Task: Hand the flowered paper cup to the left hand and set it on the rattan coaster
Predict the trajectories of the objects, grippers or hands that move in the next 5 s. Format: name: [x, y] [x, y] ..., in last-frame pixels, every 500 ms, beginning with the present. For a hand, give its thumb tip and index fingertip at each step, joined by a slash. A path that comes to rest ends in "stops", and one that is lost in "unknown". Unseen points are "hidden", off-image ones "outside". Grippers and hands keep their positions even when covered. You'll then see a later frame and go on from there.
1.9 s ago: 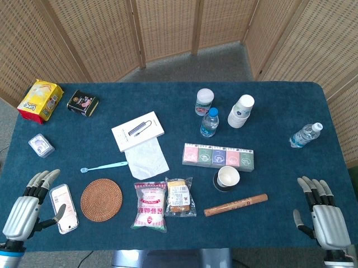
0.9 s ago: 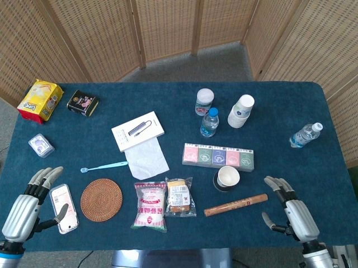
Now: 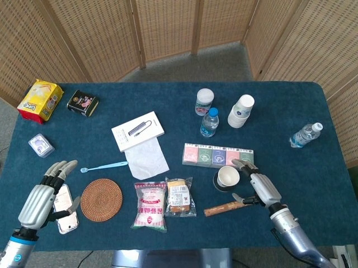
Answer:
flowered white paper cup: [228, 177] [228, 177] [229, 177] [228, 178] [210, 177] [183, 171] [165, 165] [154, 163] [150, 164] stops
left robot hand: [79, 197]/[77, 161] [81, 197]/[78, 162] [78, 197]/[76, 165] [77, 195]/[75, 164] [80, 194]/[78, 163] [78, 194]/[76, 163] [74, 194]/[71, 163] [69, 195]/[66, 163] [68, 195]/[63, 163] [69, 196]/[64, 163] [73, 192]/[71, 159]
right robot hand: [233, 194]/[233, 160] [227, 191]/[226, 159] [223, 186]/[222, 160] [223, 186]/[219, 163] [206, 187]/[200, 161] [178, 181]/[171, 157] [160, 175]/[153, 152] [148, 172]/[143, 149] [146, 174]/[141, 147] [154, 180]/[147, 148] [176, 179]/[171, 145]

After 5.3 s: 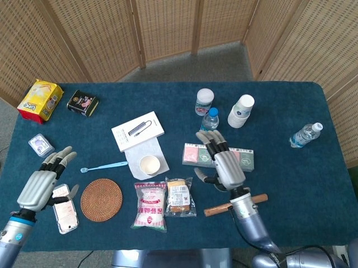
flowered white paper cup: [150, 165] [150, 165] [150, 165] [150, 165] [150, 165] [147, 165] [122, 186] [95, 197] [91, 197] stops
left robot hand: [77, 185]/[76, 153] [108, 177]/[112, 147] [137, 178]/[145, 151] [150, 177]/[159, 152] [153, 174]/[163, 153] [150, 171]/[159, 155] [125, 193]/[136, 175] [97, 205]/[109, 186] [94, 206]/[106, 180] [97, 203]/[105, 175] [62, 188]/[57, 156]
right robot hand: [196, 169]/[197, 133] [238, 171]/[245, 138] [257, 173]/[267, 140] [266, 174]/[279, 141] [268, 174]/[282, 142] [268, 175]/[281, 143] [256, 173]/[266, 141] [247, 176]/[257, 143] [249, 177]/[259, 144] [252, 176]/[261, 143] [264, 179]/[272, 146]

